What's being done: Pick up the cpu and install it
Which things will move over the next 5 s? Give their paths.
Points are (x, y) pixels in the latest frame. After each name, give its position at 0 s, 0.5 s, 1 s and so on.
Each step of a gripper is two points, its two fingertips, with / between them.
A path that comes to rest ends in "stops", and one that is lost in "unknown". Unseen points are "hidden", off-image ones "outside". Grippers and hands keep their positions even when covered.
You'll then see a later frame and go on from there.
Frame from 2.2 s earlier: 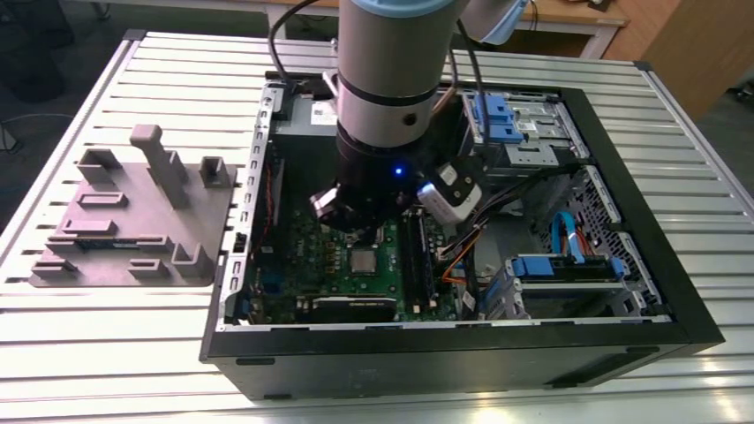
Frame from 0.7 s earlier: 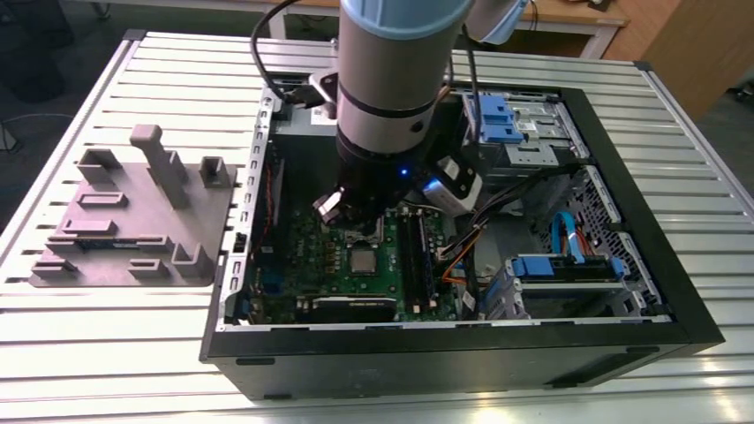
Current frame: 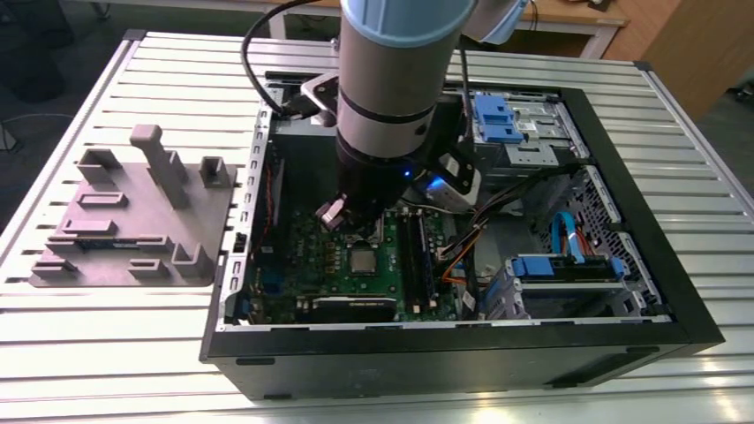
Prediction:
gripper: (369, 235)/(369, 235) (378, 231)/(378, 231) (394, 230)/(394, 230) (395, 231)/(395, 232) (394, 233)/(394, 233) (393, 234)/(393, 234) (393, 234)/(393, 234) (393, 234)/(393, 234) (393, 234)/(393, 234) (392, 233)/(392, 233) (396, 227)/(396, 227)

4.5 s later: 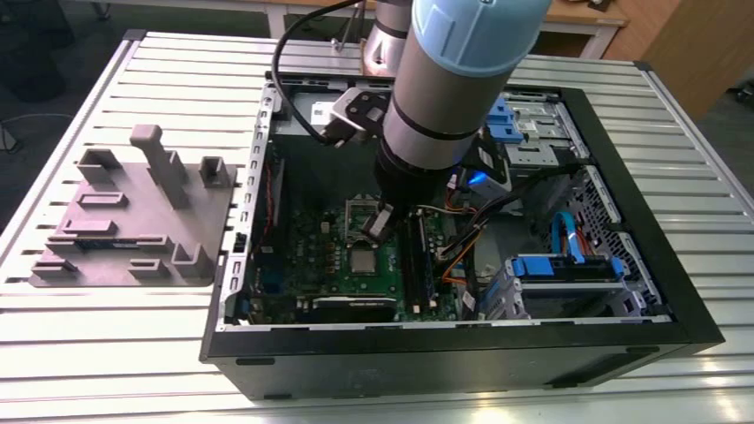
gripper: (392, 233)/(392, 233) (396, 227)/(396, 227) (396, 227)/(396, 227) (399, 226)/(399, 226) (401, 219)/(401, 219) (402, 214)/(401, 214) (402, 213)/(402, 213) (401, 210)/(401, 210) stops

